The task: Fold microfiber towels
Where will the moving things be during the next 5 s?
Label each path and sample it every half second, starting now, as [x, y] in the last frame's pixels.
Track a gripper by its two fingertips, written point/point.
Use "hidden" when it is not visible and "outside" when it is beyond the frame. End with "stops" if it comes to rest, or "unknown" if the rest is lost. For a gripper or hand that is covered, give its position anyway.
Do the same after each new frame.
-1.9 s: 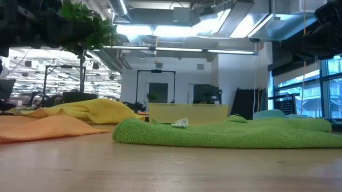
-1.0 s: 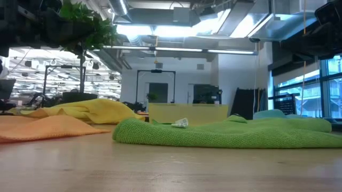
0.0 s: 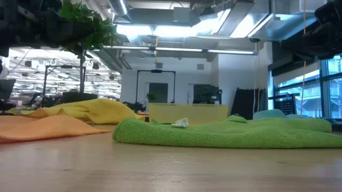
robot's left gripper: [94, 30]/[93, 29] [94, 30]/[93, 29] [94, 30]/[92, 29] [94, 30]/[93, 29] [94, 24]/[93, 22] [99, 0]/outside [153, 21]/[152, 20] [208, 73]/[209, 73] [232, 108]/[235, 112] [235, 108]/[239, 113] [233, 115]/[238, 120]

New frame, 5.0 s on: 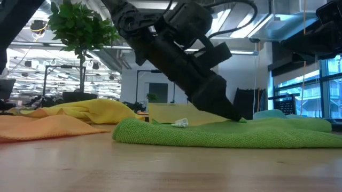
green microfiber towel: [227, 133] [227, 133] [226, 131] [224, 129] [219, 124] [213, 116] [206, 114] [204, 115] stops
robot's left gripper: [233, 115]/[238, 120] [232, 119]/[237, 123] [232, 120]/[232, 120] [234, 105]/[234, 105] [229, 76]/[229, 76] [206, 47]/[206, 47] [198, 43]/[198, 43] stops
robot's right gripper: [287, 43]/[285, 44] [287, 43]/[285, 44] [287, 43]/[285, 44] [287, 43]/[285, 44] [286, 41]/[285, 42] [287, 12]/[286, 13] [274, 35]/[273, 36] [275, 84]/[274, 87] [273, 101]/[271, 103] [272, 122]/[271, 121] [268, 129]/[267, 128]

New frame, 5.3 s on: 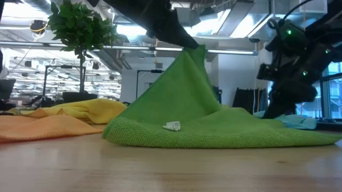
green microfiber towel: [201, 117] [193, 103] [193, 83] [181, 59] [179, 65] [173, 61] [172, 63] [181, 107] [190, 108] [188, 106] [186, 105]
robot's left gripper: [196, 47]/[196, 47] [177, 21]/[177, 21] [157, 7]/[157, 7] outside outside outside outside [128, 43]/[128, 43] [139, 53]/[139, 53] [140, 51]/[140, 51] [126, 43]/[126, 43]
robot's right gripper: [261, 120]/[261, 120] [244, 74]/[244, 74] [228, 13]/[228, 13] outside outside outside outside [259, 46]/[259, 46] [248, 57]/[248, 57] [245, 57]/[245, 57] [251, 63]/[251, 63]

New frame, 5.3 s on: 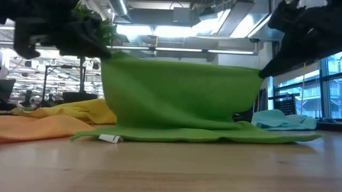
green microfiber towel: [184, 104] [185, 101] [188, 102] [189, 104] [190, 108] [195, 112] [197, 113] [200, 130] [198, 134] stops
robot's left gripper: [109, 58]/[109, 58] [116, 49]/[116, 49] [134, 56]/[134, 56] [136, 57]/[136, 57] [126, 64]/[126, 64] [114, 88]/[114, 88] [100, 93]/[100, 93] [92, 95]/[85, 97] [119, 87]/[112, 89] [137, 85]/[133, 85] [137, 85]/[133, 85]
robot's right gripper: [262, 75]/[262, 75] [258, 60]/[258, 60] [248, 52]/[248, 52] [249, 60]/[249, 60] [260, 74]/[260, 74] [283, 86]/[283, 87] [302, 89]/[301, 90] [312, 86]/[305, 90] [285, 88]/[279, 94] [267, 118]/[264, 119] [257, 126]/[253, 123]

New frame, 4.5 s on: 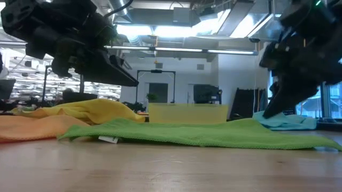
green microfiber towel: [198, 134] [198, 134] [199, 133] [200, 133] [201, 132] [201, 132] [202, 133] [205, 133] [209, 133] stops
robot's left gripper: [137, 85]/[133, 85] [137, 85]/[133, 85] [137, 85]/[132, 85] [137, 85]/[132, 85] [135, 88]/[131, 89] [131, 100]/[128, 101] [130, 112]/[128, 113] [134, 126]/[133, 127] [138, 117]/[137, 118] [150, 93]/[147, 93] [137, 129]/[136, 129]
robot's right gripper: [267, 118]/[264, 119] [257, 126]/[253, 123] [250, 122]/[247, 118] [247, 122]/[247, 122] [247, 123]/[248, 124] [245, 105]/[247, 107] [245, 122]/[245, 122] [243, 122]/[243, 122] [251, 128]/[251, 128] [239, 111]/[239, 111] [246, 119]/[246, 119]

